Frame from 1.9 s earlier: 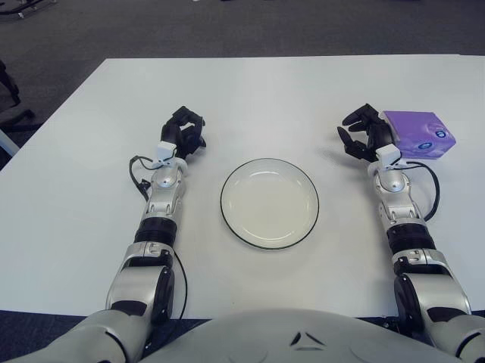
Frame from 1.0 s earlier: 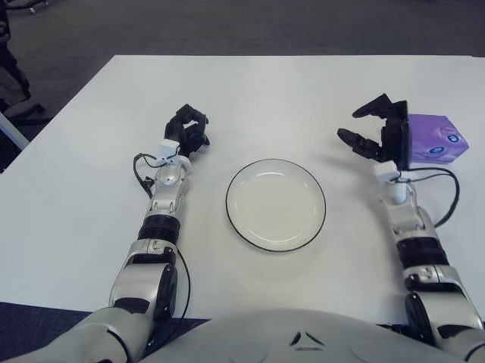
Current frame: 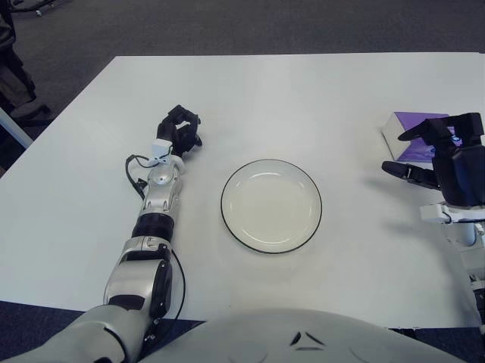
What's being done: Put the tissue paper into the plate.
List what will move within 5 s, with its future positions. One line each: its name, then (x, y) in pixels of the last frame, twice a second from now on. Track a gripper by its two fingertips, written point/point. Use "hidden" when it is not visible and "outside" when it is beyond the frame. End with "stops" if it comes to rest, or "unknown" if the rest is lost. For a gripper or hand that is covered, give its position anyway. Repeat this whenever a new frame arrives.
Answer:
right gripper: (383, 165)/(399, 138) (403, 171)/(415, 130) (408, 159)/(419, 109) (409, 147)/(421, 92) (406, 138)/(416, 85) (401, 139)/(406, 91) (402, 140)/(404, 102) (406, 136)/(406, 100) (406, 139)/(405, 103) (408, 144)/(406, 107) (410, 147)/(408, 108)

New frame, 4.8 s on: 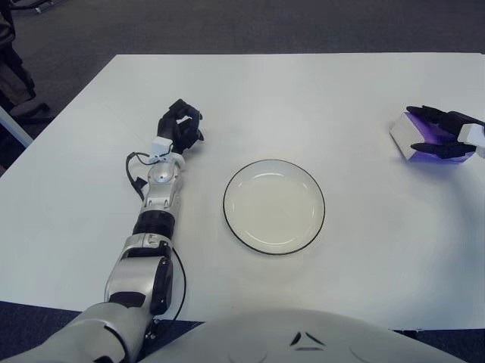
purple tissue pack: (433, 137) (434, 136) (435, 134) (428, 131) (418, 128) (409, 124) (364, 104) (329, 100) (306, 115) (293, 137) (286, 147)
right gripper: (411, 146)/(407, 108) (409, 149)/(409, 108) (407, 153)/(411, 108) (400, 151)/(405, 107) (393, 148)/(396, 106) (386, 144)/(388, 104) (347, 129)/(344, 86) (318, 129)/(308, 83) (303, 145)/(282, 101) (297, 166)/(266, 127) (296, 175)/(259, 138)

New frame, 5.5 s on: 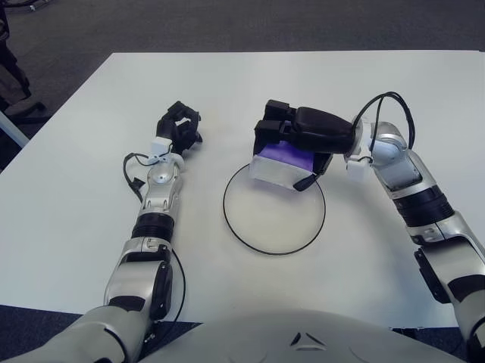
purple tissue pack: (284, 155) (281, 156) (279, 157) (273, 159) (273, 165) (274, 171) stops
right gripper: (294, 187)/(254, 154) (293, 191)/(252, 162) (294, 192)/(249, 163) (299, 185)/(237, 151) (303, 188)/(233, 147) (312, 191)/(242, 142) (320, 176)/(260, 114) (326, 154)/(285, 84) (332, 134)/(314, 63) (340, 120)/(341, 60) (357, 111)/(360, 80)

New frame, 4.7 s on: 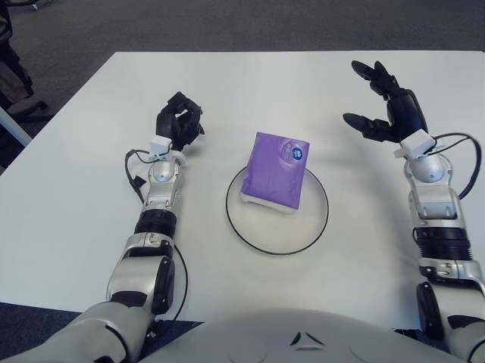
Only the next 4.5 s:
right gripper: (343, 116)/(352, 64) (367, 107)/(365, 92) (365, 110)/(364, 101) (351, 118)/(351, 112) (349, 122)/(351, 118) (348, 124)/(351, 122) (345, 125)/(349, 123) (338, 127)/(343, 124) (334, 129)/(338, 123) (334, 129)/(339, 121)

